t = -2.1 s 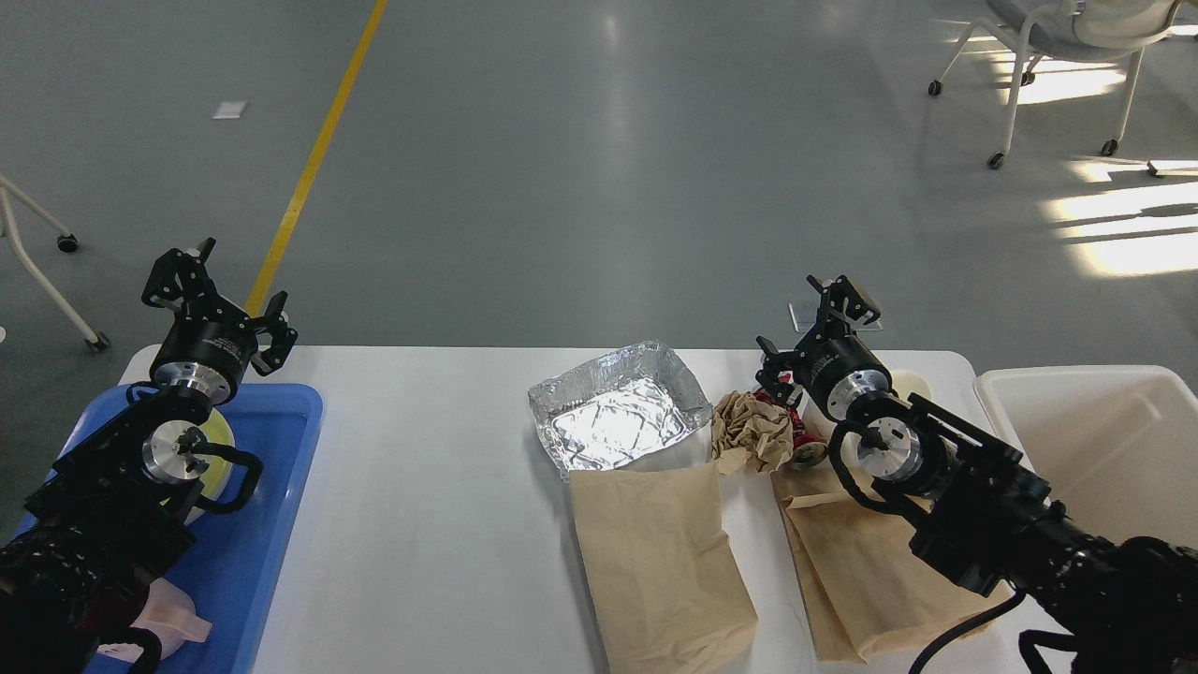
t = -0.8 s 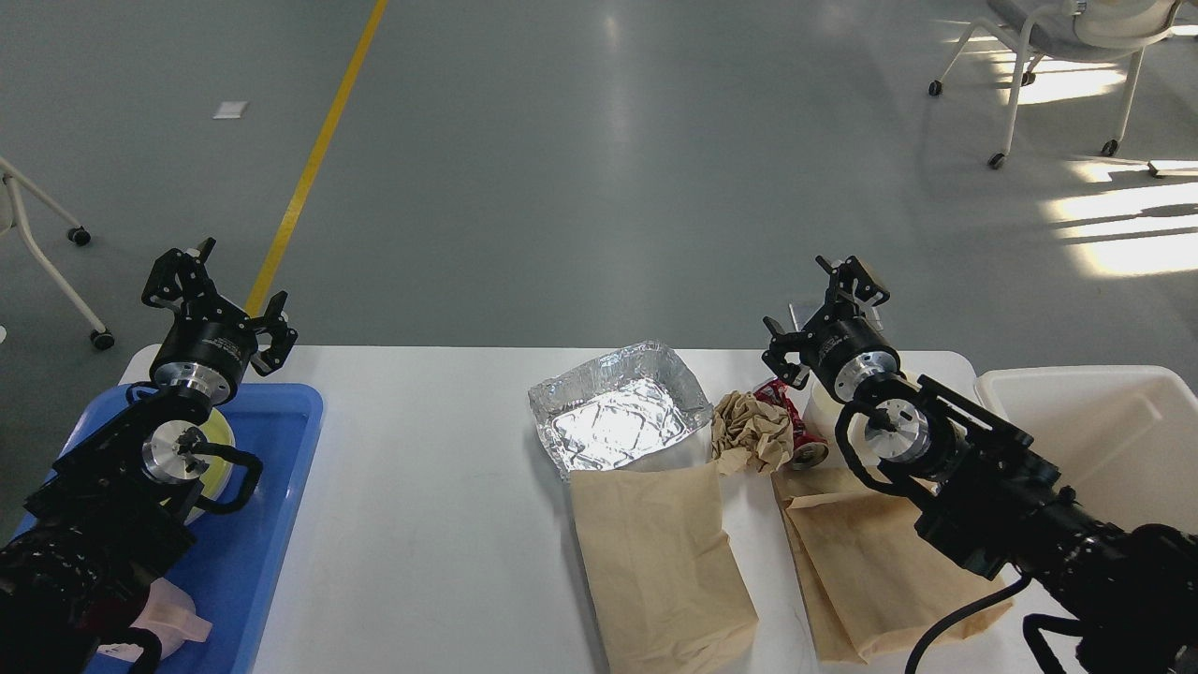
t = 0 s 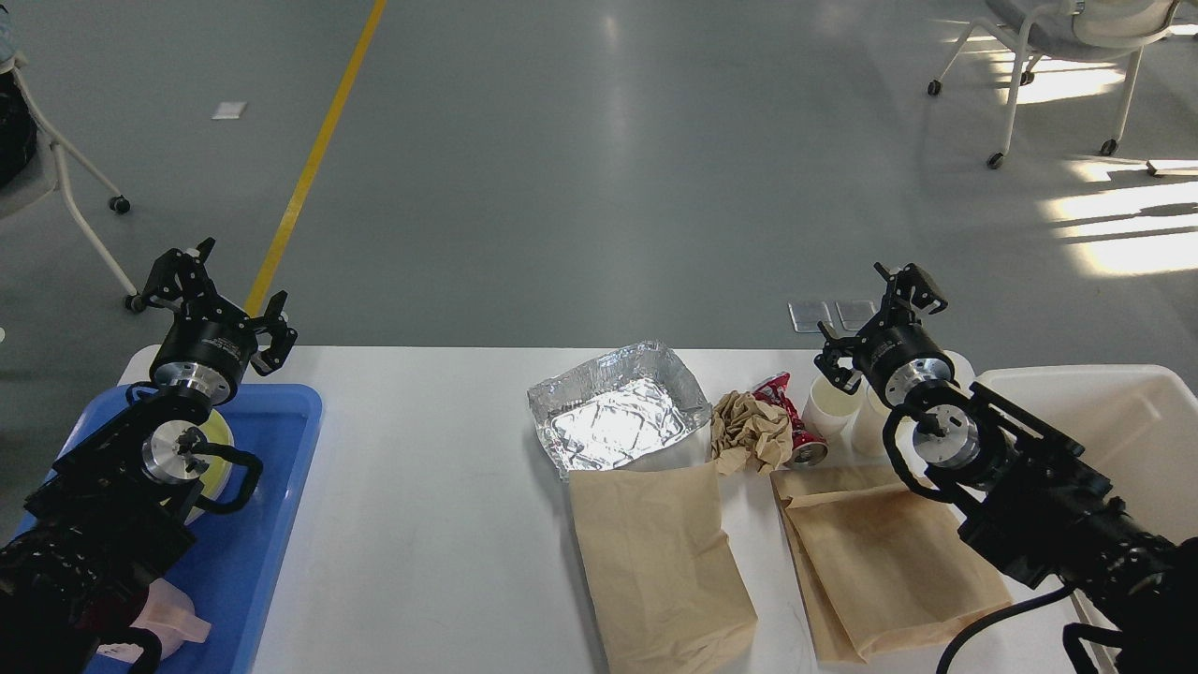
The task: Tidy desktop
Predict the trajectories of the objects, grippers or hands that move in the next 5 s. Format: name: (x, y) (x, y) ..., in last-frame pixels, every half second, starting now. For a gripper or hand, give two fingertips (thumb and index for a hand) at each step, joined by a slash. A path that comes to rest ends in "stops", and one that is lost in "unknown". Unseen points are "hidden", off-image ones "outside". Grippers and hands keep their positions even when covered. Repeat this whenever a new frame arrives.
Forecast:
narrow brown paper bag: (659, 571) (659, 571) (659, 571) (659, 571) (659, 571) (659, 571) (659, 571) (659, 571) (659, 571) (660, 576) (663, 542)
robot's right gripper: (877, 266)/(826, 319) (937, 214)/(881, 270) (900, 162)/(867, 234) (799, 217)/(835, 272) (776, 290)/(845, 313) (748, 315)/(825, 345) (698, 419)/(777, 443) (661, 521)/(735, 525) (682, 542)/(730, 543) (703, 575)/(703, 575) (707, 587)/(707, 587)

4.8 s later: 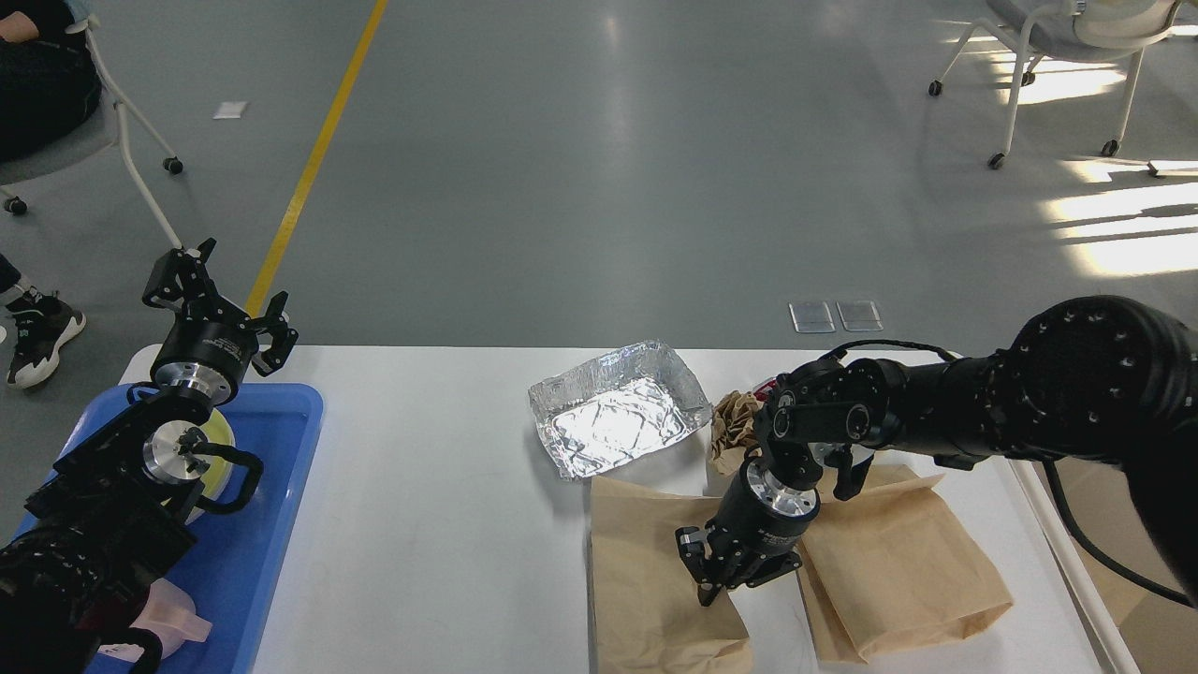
narrow brown paper bag: (663, 584) (665, 482) (772, 410) (935, 360) (1099, 353) (1096, 423) (1078, 485) (1074, 498) stops
robot's right gripper: (705, 596)/(705, 596) (698, 496)/(698, 496) (697, 313)/(697, 313) (893, 246)/(893, 246) (1127, 382)/(1127, 382) (1188, 434)/outside (1140, 403)/(1196, 467) (945, 228)/(1019, 259) (793, 262)/(882, 269) (816, 313)/(907, 316) (898, 381)/(977, 398)

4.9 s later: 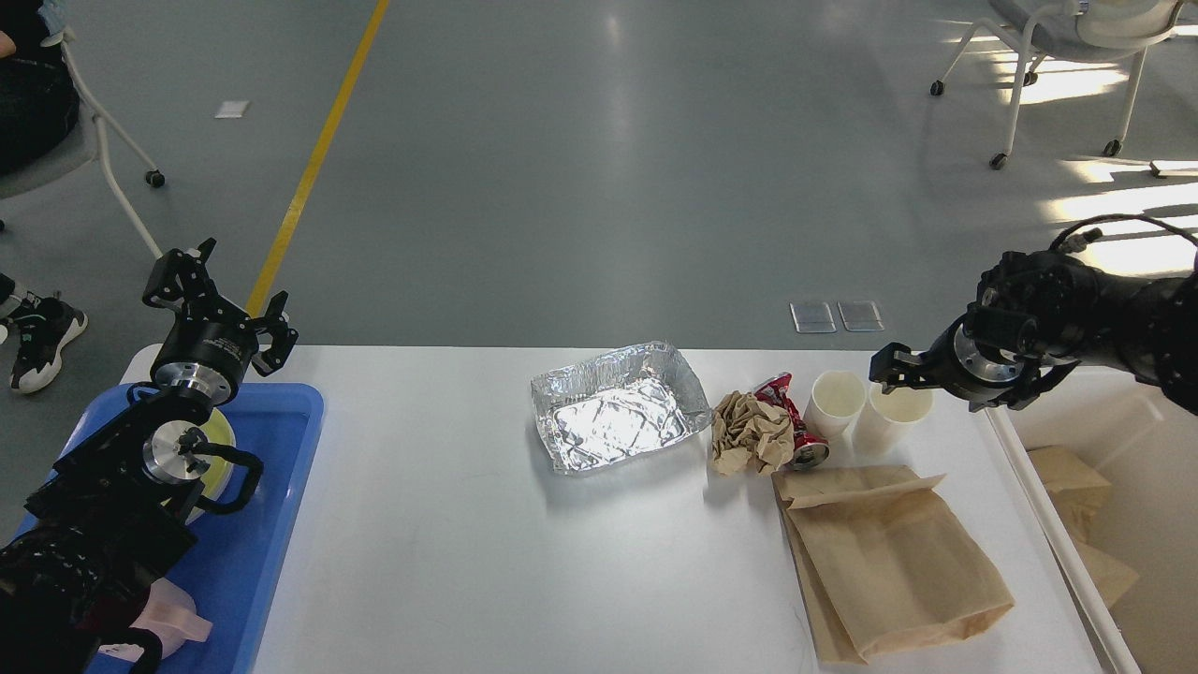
tall white paper cup: (891, 412) (891, 412) (892, 413) (900, 404) (911, 303) (924, 171) (1063, 292) (1149, 509) hidden hidden hidden
robot's right gripper: (884, 387)/(963, 401) (932, 405)/(1010, 426) (940, 400)/(992, 415) (942, 426)/(942, 426) (954, 373)/(954, 373) (965, 167)/(965, 167) (1103, 287)/(1103, 287) outside (1151, 388)/outside (898, 288)/(975, 329) (743, 285)/(837, 294)

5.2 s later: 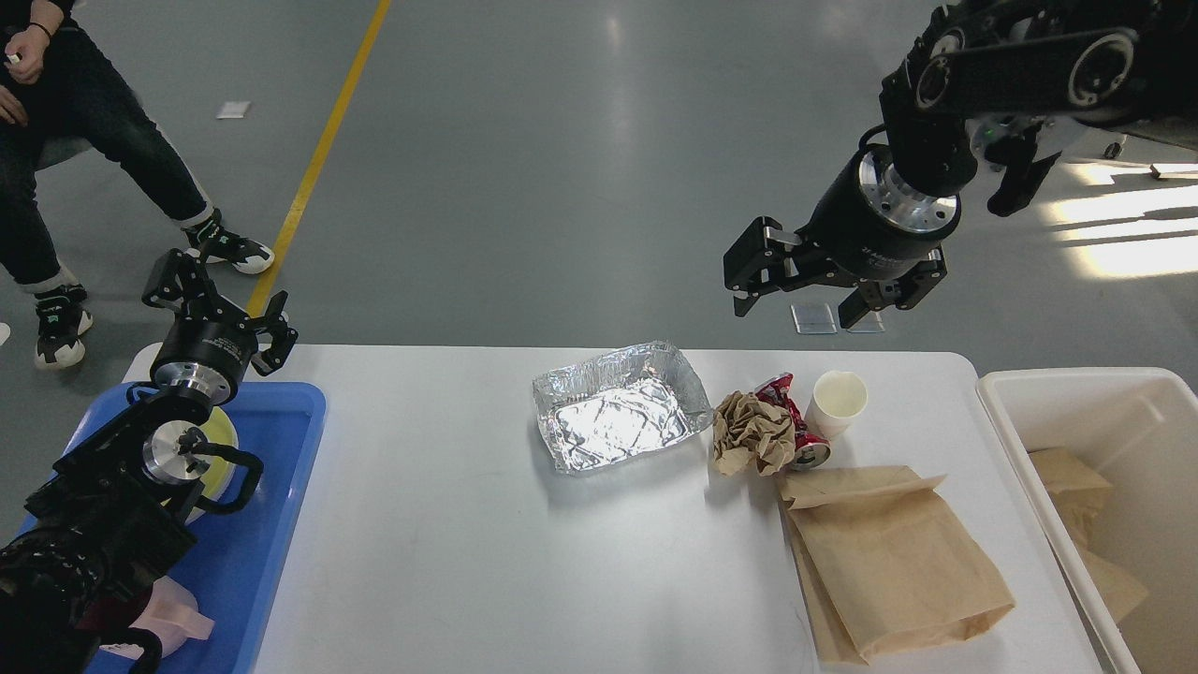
wide folded brown paper bag: (887, 562) (887, 562) (887, 562) (889, 561) (891, 560) (893, 560) (899, 558) (926, 548) (1004, 458) (1020, 269) (1079, 276)
human hand on the left: (17, 101)/(26, 122) outside outside outside outside (71, 97)/(84, 112) (99, 99)/(112, 114) (112, 93)/(123, 109) (107, 80)/(122, 99) outside outside
human hand on the right: (9, 54)/(15, 69) (6, 57)/(13, 72) (15, 56)/(23, 71) (34, 69)/(44, 83) (58, 86)/(71, 100) (83, 103)/(98, 116) (101, 104)/(119, 118) (110, 102)/(129, 117) (80, 96)/(94, 116) (1, 90)/(6, 118) (0, 99)/(0, 123)
robot's right gripper: (745, 317)/(840, 329) (865, 477)/(946, 517) (919, 544)/(995, 602) (909, 568)/(982, 628) (922, 565)/(993, 624) (949, 543)/(1014, 600) (971, 562)/(983, 572) (1004, 558)/(1004, 558) (1076, 436)/(1076, 436) (1089, 207)/(1089, 207) outside

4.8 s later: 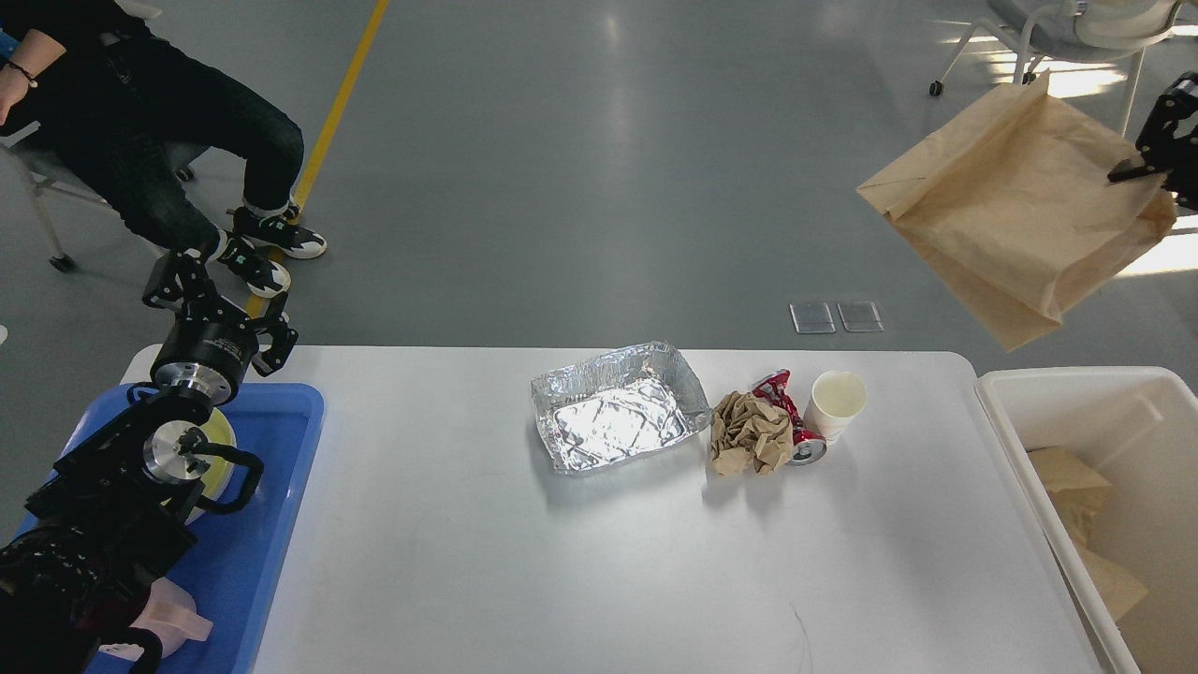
wide folded brown paper bag: (1024, 206) (1174, 397) hidden (1161, 599) stops
small white paper cup: (833, 403) (833, 403) (833, 403) (833, 403) (833, 403) (833, 403) (833, 403) (833, 403) (833, 403) (837, 393) (857, 332)
robot's right gripper: (1142, 175)/(1142, 175) outside outside (1188, 344)/outside (955, 273)/(1019, 321) (817, 281)/(901, 319) (851, 306)/(931, 343) (876, 386)/(942, 427) (847, 388)/(903, 429) (858, 418)/(875, 431) (855, 429)/(855, 429)

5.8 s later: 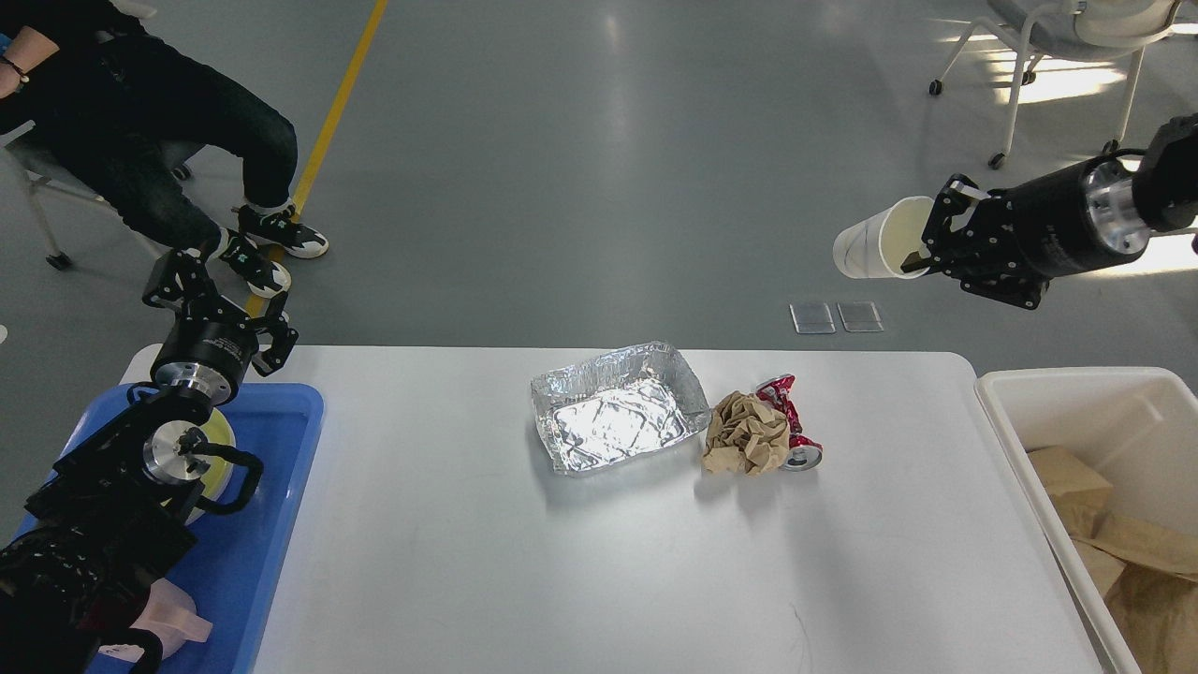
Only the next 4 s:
small white paper cup: (887, 240) (992, 243) (1078, 424) hidden hidden hidden hidden hidden hidden
robot's right gripper: (905, 272)/(905, 272) (1007, 224)/(1007, 224) (1151, 383)/outside (1121, 408)/(1176, 475) (885, 285)/(953, 324) (732, 279)/(822, 305) (670, 377)/(742, 416) (649, 411)/(700, 466) (639, 421)/(678, 479)

